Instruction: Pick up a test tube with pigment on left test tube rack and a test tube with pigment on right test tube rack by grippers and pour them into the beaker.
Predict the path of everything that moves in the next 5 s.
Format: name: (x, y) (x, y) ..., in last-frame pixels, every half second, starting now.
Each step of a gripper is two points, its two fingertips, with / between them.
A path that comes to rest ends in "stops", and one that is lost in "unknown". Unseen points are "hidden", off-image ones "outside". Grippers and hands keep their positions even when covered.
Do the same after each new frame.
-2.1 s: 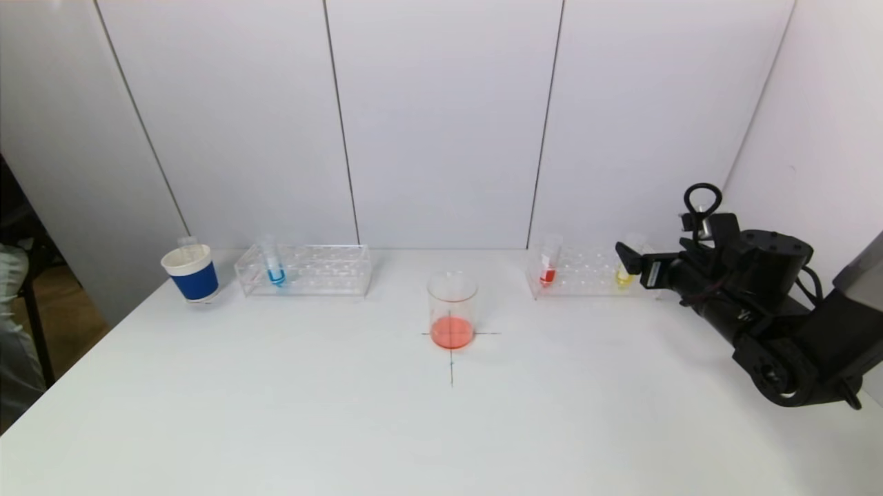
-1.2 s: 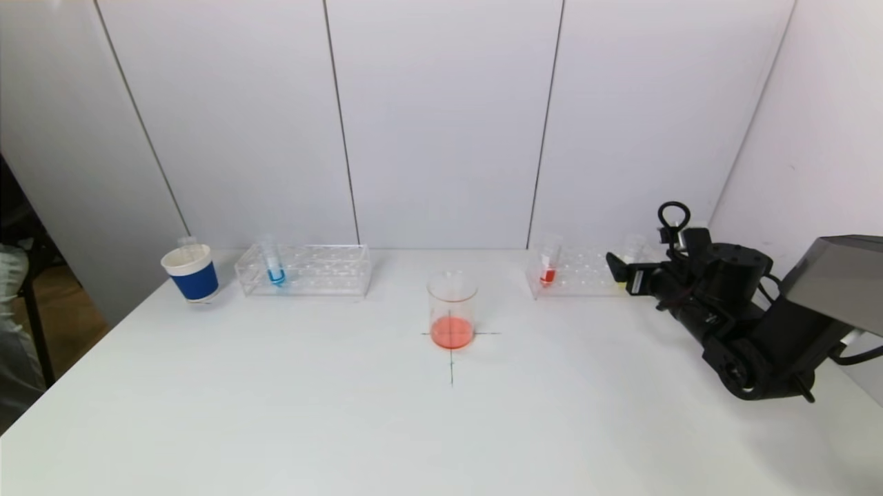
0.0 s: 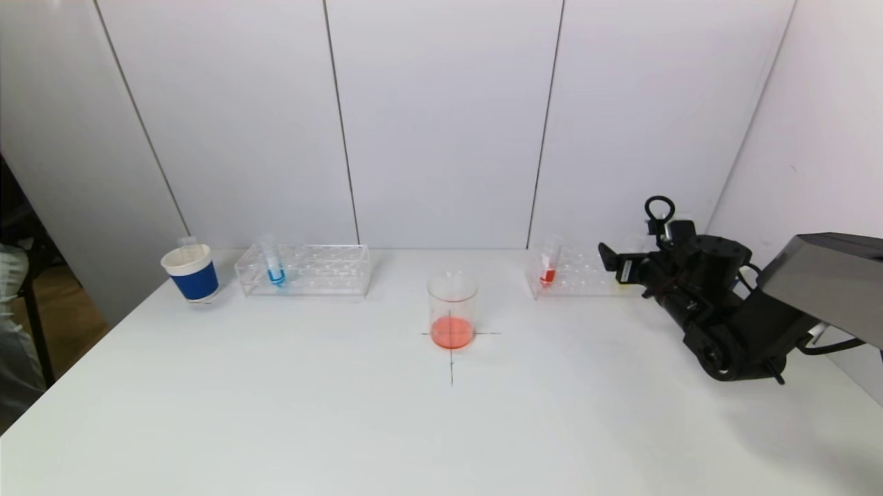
test tube with yellow pigment: (629, 262) (629, 262) (629, 262) (629, 262) (629, 262) (631, 262) (632, 262) (633, 257) (644, 234) (659, 185) (637, 150)
robot's right gripper: (609, 240)/(663, 241) (608, 239)/(662, 241) (610, 238)/(663, 239) (610, 237)/(664, 238) (610, 237)/(663, 238) (625, 238)/(647, 238) (629, 238)/(642, 238) (631, 234)/(644, 235) (641, 212)/(655, 212) (656, 158)/(672, 157) (652, 94)/(669, 93)

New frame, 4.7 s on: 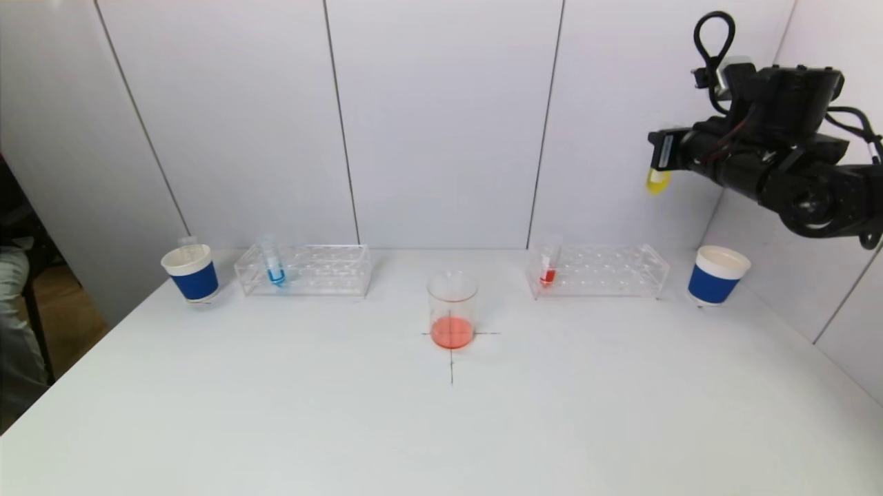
test tube with yellow pigment: (665, 158) (613, 143) (562, 128) (515, 123) (489, 159) (470, 183) (455, 208) (453, 227) (454, 237) (460, 230) (461, 225)
robot's right gripper: (659, 126)/(675, 125) (621, 80)/(637, 79) (555, 82)/(567, 76) (500, 112)/(508, 99) (472, 152)/(478, 137) (455, 179)/(460, 164) (444, 206)/(447, 190) (440, 225)/(443, 210) (445, 235)/(447, 220) (447, 232)/(449, 218) (447, 227)/(449, 213)

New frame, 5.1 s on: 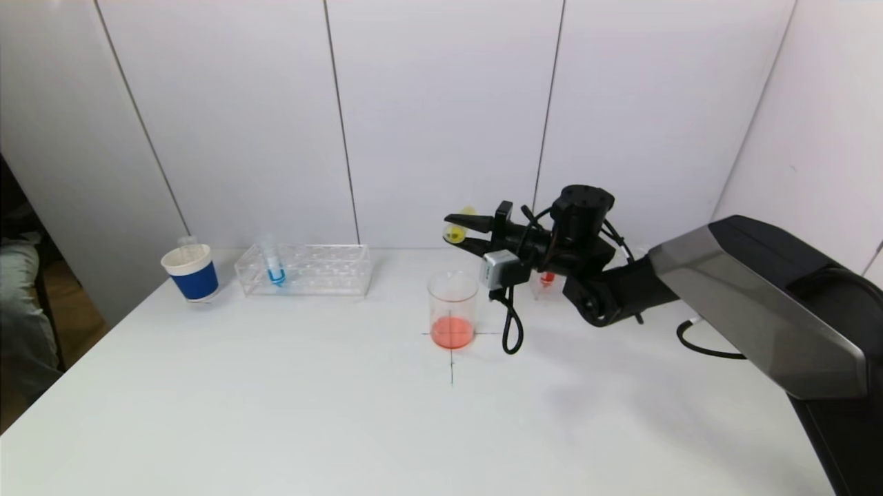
test tube with yellow pigment: (461, 225) (462, 219) (462, 216) (464, 211) (465, 207) (464, 207) (467, 200) (479, 180) (514, 162) (581, 147) (652, 143)
robot's right gripper: (447, 226)/(449, 213) (448, 222)/(450, 209) (448, 218)/(450, 205) (449, 214)/(451, 201) (450, 210)/(451, 197) (449, 210)/(451, 198) (451, 209)/(453, 196) (464, 169)/(471, 155) (501, 147)/(512, 137) (577, 119)/(591, 112) (651, 118)/(666, 115)

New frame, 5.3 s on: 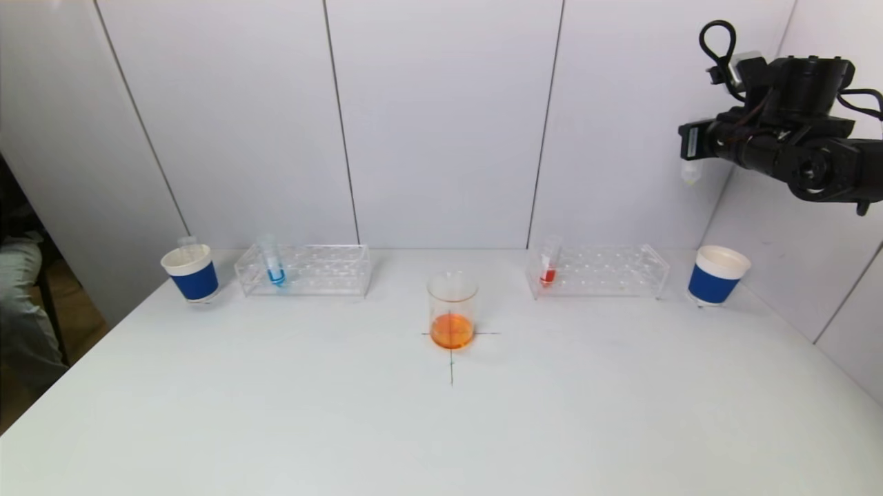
test tube with yellow pigment: (694, 150) (721, 167) (735, 186) (731, 211) (727, 236) (725, 245) (723, 254) (722, 257) (716, 264) (713, 267) (711, 269)
robot's right gripper: (690, 122)/(707, 119) (728, 133)/(744, 133) (735, 162)/(751, 162) (726, 192)/(742, 193) (725, 210)/(740, 211) (728, 223)/(743, 224) (727, 228)/(742, 229) (726, 229)/(742, 230) (722, 229)/(744, 230) (706, 226)/(764, 230) (701, 197)/(768, 199)

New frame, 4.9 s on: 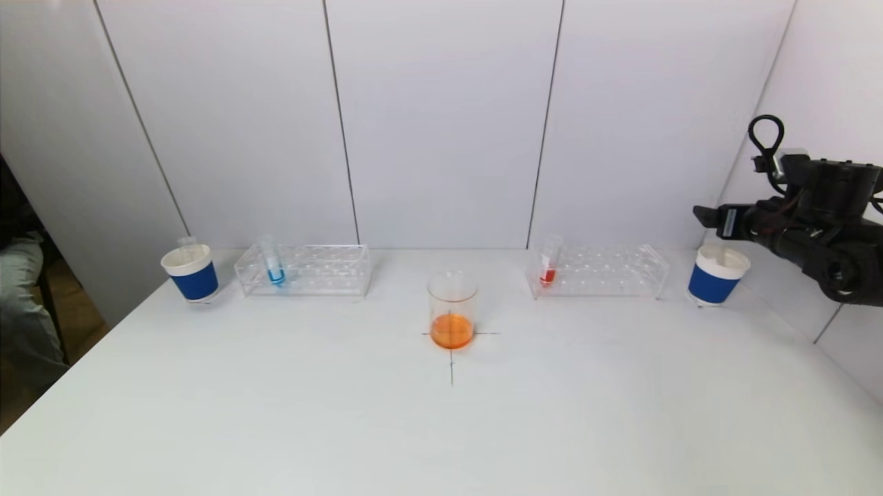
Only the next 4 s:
robot's right gripper: (702, 202)/(768, 204) (709, 196)/(791, 193) (839, 257)/outside outside outside outside outside stops

